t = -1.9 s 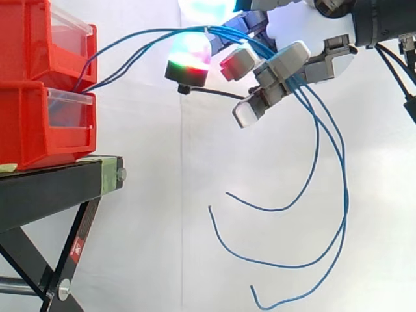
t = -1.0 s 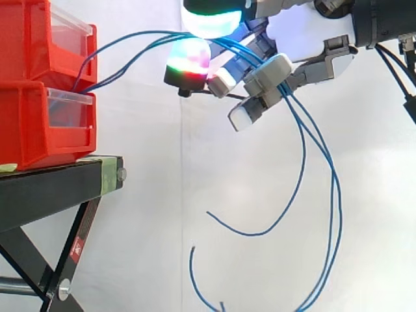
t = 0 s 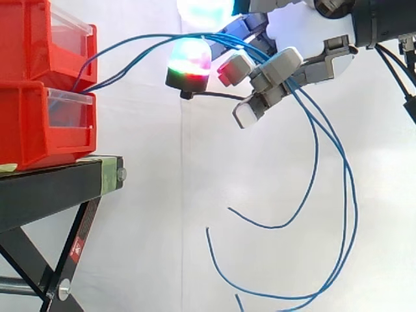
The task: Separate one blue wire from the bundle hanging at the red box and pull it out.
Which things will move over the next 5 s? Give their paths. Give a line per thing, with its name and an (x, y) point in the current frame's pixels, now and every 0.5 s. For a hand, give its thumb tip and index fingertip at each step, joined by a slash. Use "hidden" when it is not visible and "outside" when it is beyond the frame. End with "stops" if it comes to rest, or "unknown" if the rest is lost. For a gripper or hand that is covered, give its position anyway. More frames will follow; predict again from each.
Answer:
blue wire: (273, 68) (273, 68) (269, 70) (265, 75) (266, 73) (268, 71) (269, 70) (268, 70) (264, 73) (266, 70) (268, 68)
blue wire: (322, 127) (324, 127) (316, 133) (313, 129) (318, 126) (323, 123) (326, 122) (324, 123) (318, 131) (322, 127) (325, 123)
blue wire: (332, 130) (336, 132) (326, 139) (307, 147) (314, 144) (320, 141) (324, 140) (324, 142) (310, 147) (317, 144) (324, 140)
robot hand with glowing fingertips: (200, 19)/(192, 47) (202, 26)/(193, 47) (203, 27)/(193, 47) (218, 46)/(188, 44) (210, 37)/(189, 44) (203, 29)/(189, 45) (200, 25)/(190, 45) (202, 27)/(190, 46) (211, 34)/(189, 45) (205, 30)/(189, 44) (200, 25)/(190, 43)

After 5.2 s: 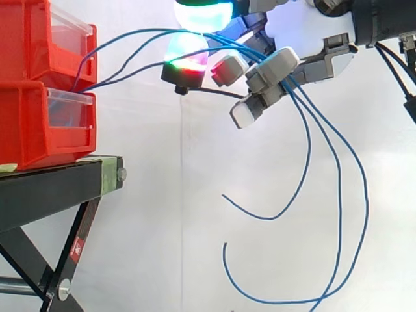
blue wire: (268, 67) (260, 67) (255, 67) (257, 66) (261, 65) (267, 62) (269, 58) stops
blue wire: (326, 121) (317, 129) (316, 132) (319, 128) (324, 124) (331, 116) (330, 111) (329, 111) (329, 113) (331, 114) (333, 112)
blue wire: (327, 139) (313, 145) (302, 146) (307, 145) (315, 143) (328, 139) (335, 134) (334, 134) (330, 136) (330, 137) (337, 135)
robot hand with glowing fingertips: (198, 23)/(190, 42) (199, 24)/(188, 41) (217, 46)/(185, 36) (213, 37)/(185, 35) (202, 21)/(186, 36) (196, 12)/(187, 38) (196, 18)/(187, 38) (196, 17)/(187, 39) (195, 14)/(187, 39) (194, 16)/(187, 39) (194, 19)/(187, 40)

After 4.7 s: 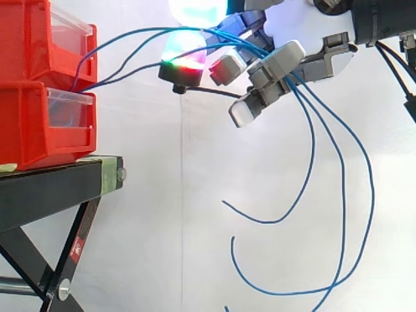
blue wire: (268, 60) (270, 58) (263, 55) (252, 49) (263, 57) (267, 57) (268, 56) (268, 57) (270, 66) (262, 71) (259, 80)
blue wire: (332, 114) (333, 111) (326, 112) (322, 122) (324, 124) (327, 121) (326, 120) (325, 122) (326, 140) (202, 171) (99, 196)
blue wire: (332, 137) (341, 134) (330, 134) (317, 141) (320, 150) (325, 147) (330, 146) (335, 147) (326, 152) (225, 174) (143, 192)
robot hand with glowing fingertips: (193, 18)/(187, 40) (194, 19)/(188, 40) (196, 20)/(187, 39) (202, 25)/(186, 38) (205, 23)/(186, 36) (198, 13)/(188, 37) (193, 13)/(188, 36) (193, 16)/(191, 34) (193, 16)/(190, 34) (193, 14)/(189, 32) (199, 24)/(194, 41)

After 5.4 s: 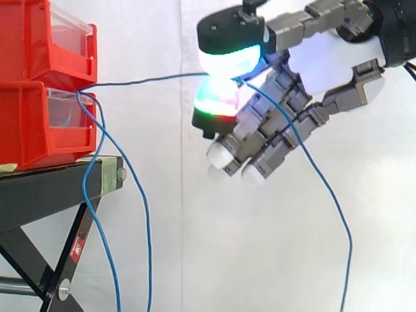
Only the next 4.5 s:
blue wire: (276, 104) (278, 118) (264, 128) (257, 129) (261, 113) (263, 105) (266, 105) stops
blue wire: (85, 195) (80, 197) (81, 197) (81, 196) (78, 197) stops
robot hand with glowing fingertips: (223, 70)/(219, 85) (268, 108)/(262, 125) (320, 135)/(312, 150) (349, 146)/(339, 160) (344, 133)/(331, 148) (341, 125)/(327, 141) (339, 124)/(324, 139) stops

